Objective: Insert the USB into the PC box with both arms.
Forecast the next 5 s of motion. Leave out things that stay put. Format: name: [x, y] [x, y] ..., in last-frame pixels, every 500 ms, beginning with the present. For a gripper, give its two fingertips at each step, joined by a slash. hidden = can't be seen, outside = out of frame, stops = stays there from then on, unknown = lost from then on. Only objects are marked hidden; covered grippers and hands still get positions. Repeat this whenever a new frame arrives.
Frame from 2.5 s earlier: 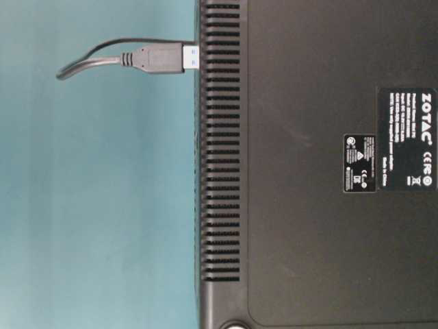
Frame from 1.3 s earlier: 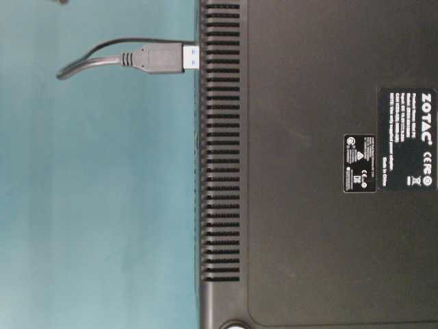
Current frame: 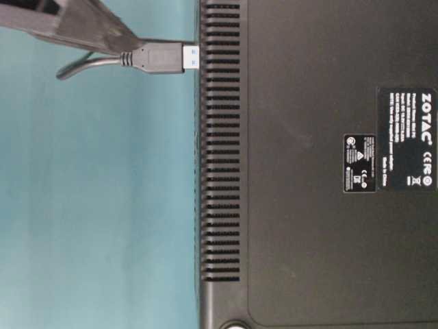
black USB cable plug: [162, 58] [162, 58] [162, 58] [162, 58] [161, 58] [159, 59] [134, 73] [133, 100] [141, 128] [148, 146] [155, 146]
black robot gripper: [142, 46]/[130, 45] [138, 54]/[130, 53] [137, 58]/[131, 56] [142, 60]/[138, 57] [146, 61]/[143, 58] [149, 62]/[145, 59] [124, 76]/[121, 73] [124, 102]/[121, 99] [132, 130]/[130, 127] [140, 148]/[138, 144] [147, 149]/[144, 146]

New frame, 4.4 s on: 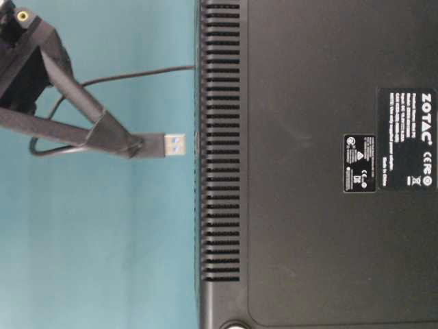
black USB cable plug: [147, 145] [153, 146] [157, 148] [158, 149] [158, 148] [160, 144] [166, 142] [169, 143] stops
black robot gripper: [139, 147]/[137, 144] [146, 149]/[143, 145] [149, 151]/[147, 147] [150, 151]/[147, 147] [149, 149]/[147, 146] [153, 146]/[150, 143] [157, 143]/[155, 140] [160, 145]/[157, 142] [162, 146]/[159, 143] [165, 147]/[162, 143] [170, 145]/[166, 142]

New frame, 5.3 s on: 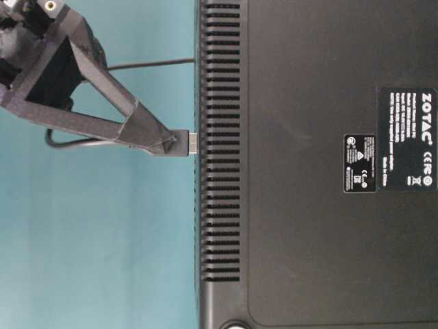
black robot gripper: [173, 143]/[169, 141] [189, 144]/[183, 142] [192, 134]/[182, 134] [162, 142]/[155, 139] [151, 145]/[147, 142] stops

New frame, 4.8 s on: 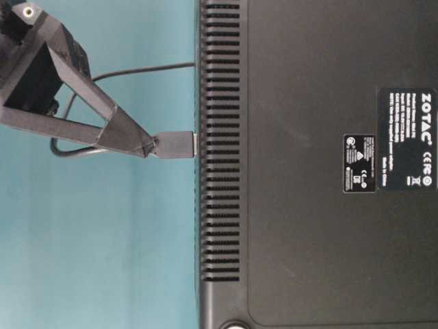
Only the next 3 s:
black robot gripper: [153, 147]/[150, 144] [152, 143]/[149, 141] [154, 145]/[151, 142] [153, 144]/[150, 141] [151, 139]/[146, 137] [121, 120]/[114, 118] [67, 97]/[62, 94]

